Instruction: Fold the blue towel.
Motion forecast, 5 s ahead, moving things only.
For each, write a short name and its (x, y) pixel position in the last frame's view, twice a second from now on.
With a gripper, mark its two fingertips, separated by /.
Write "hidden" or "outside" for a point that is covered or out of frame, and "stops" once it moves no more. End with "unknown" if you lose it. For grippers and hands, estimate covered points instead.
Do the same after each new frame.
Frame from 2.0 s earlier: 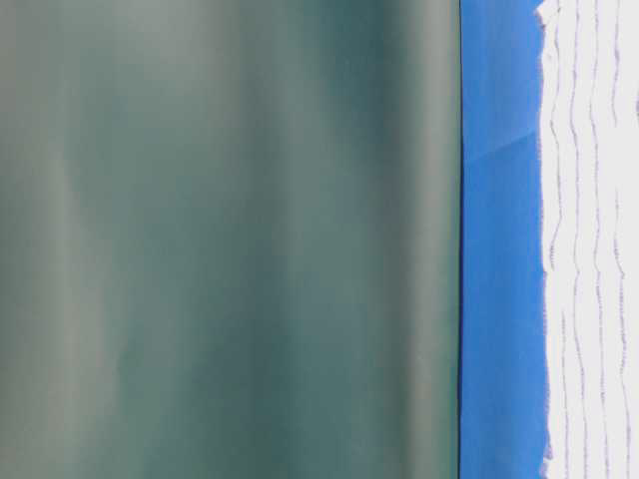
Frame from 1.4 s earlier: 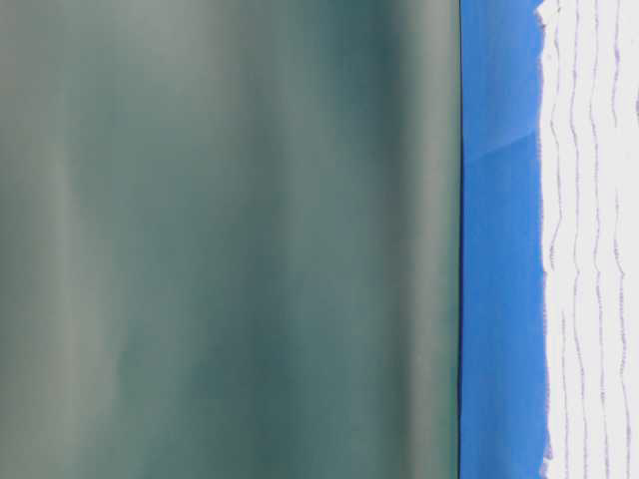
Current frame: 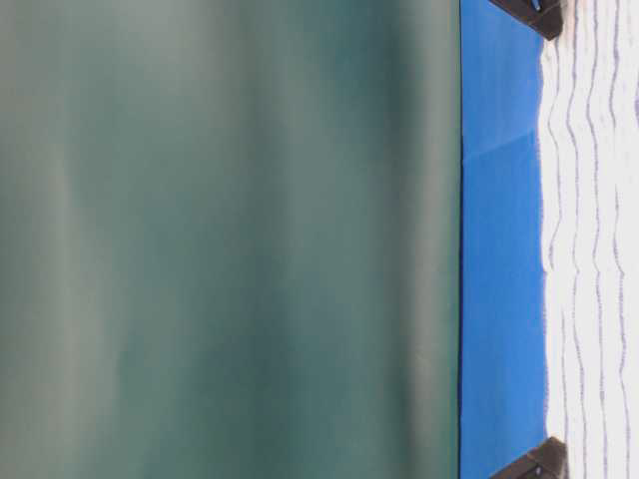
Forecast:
blue-striped white towel: (604, 249) (601, 249) (587, 248) (565, 245) (559, 240) (607, 244) (630, 244) (635, 244) stops
left gripper: (563, 445)/(553, 439) (560, 446)/(550, 440) (526, 447)/(517, 440) (470, 448)/(461, 441) (490, 477)/(484, 475) outside outside outside outside outside (626, 477)/(619, 474)
right gripper: (559, 33)/(550, 39) (553, 29)/(544, 35) (521, 24)/(511, 30) (469, 20)/(459, 26) (469, 1)/(462, 3) outside outside outside outside outside outside

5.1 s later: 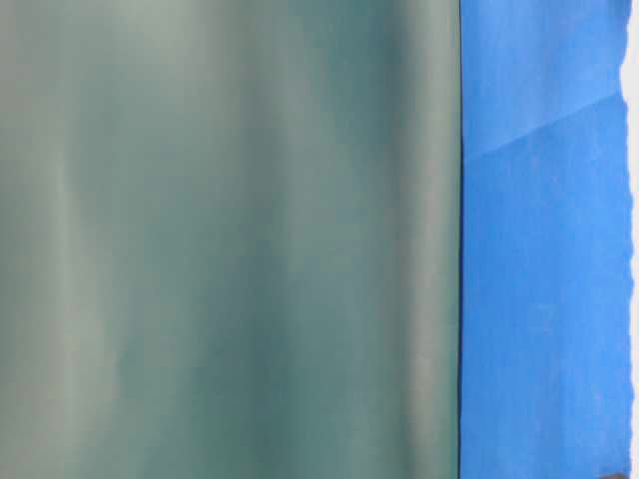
blue-striped white towel: (634, 239) (631, 239) (573, 239) (519, 239) (489, 222) (504, 115) (518, 112) (531, 108) (550, 134) (571, 168) (581, 205)
left gripper: (626, 477)/(619, 474) outside outside outside (414, 305)/(403, 297) (471, 63)/(459, 59) (477, 53)/(465, 49) (482, 44)/(470, 40) (514, 71)/(502, 67) (554, 107)/(542, 103) (586, 177)/(581, 185)
right gripper: outside outside outside outside (342, 70)/(333, 75) (324, 149)/(316, 151) (355, 164)/(348, 167) (387, 179)/(380, 181) (412, 202)/(405, 205) (433, 228)/(426, 231) (448, 250)/(440, 254)

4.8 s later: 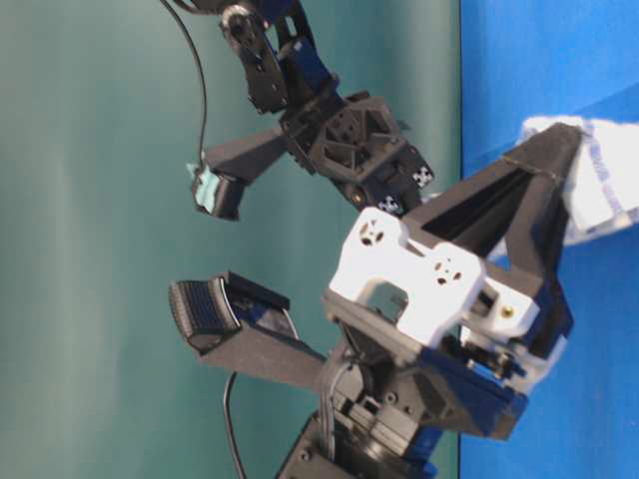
blue-striped white towel: (584, 190) (575, 232) (571, 249) (571, 249) (571, 249) (572, 251) (575, 253) stops
left gripper: (579, 131)/(567, 127) (599, 258)/(607, 288) (560, 334)/(566, 363) (479, 374)/(468, 377) (428, 395)/(406, 381) (434, 391)/(415, 377) (437, 391)/(418, 377) (432, 385)/(414, 372) (437, 361)/(425, 357) (468, 313)/(458, 312) (502, 300)/(493, 297)
right gripper: (447, 244)/(440, 247) (448, 260)/(438, 264) (437, 238)/(427, 243) (418, 188)/(408, 193) (465, 137)/(437, 142) (587, 139)/(530, 148) (633, 214)/(571, 226) (612, 215)/(541, 219) (458, 205)/(446, 209) (481, 212)/(472, 216) (514, 223)/(501, 224)

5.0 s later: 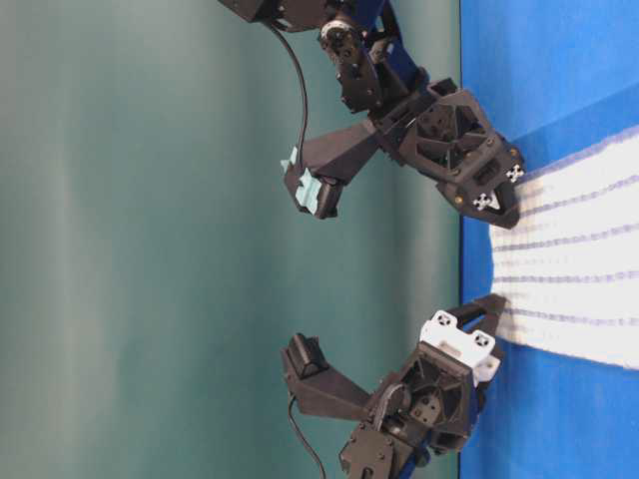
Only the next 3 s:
blue-striped white towel: (577, 254) (571, 253) (549, 247) (541, 242) (533, 238) (554, 218) (594, 225)
left gripper: (504, 299)/(495, 296) (484, 303)/(477, 299) (426, 290)/(420, 287) (422, 280)/(414, 275) (418, 269)/(408, 263) (490, 319)/(473, 307) (571, 329)/(552, 316)
right gripper: (515, 224)/(502, 225) (502, 215)/(495, 218) (463, 205)/(455, 209) (456, 185)/(446, 189) (448, 165)/(437, 170) (519, 130)/(506, 137) (590, 123)/(576, 131)

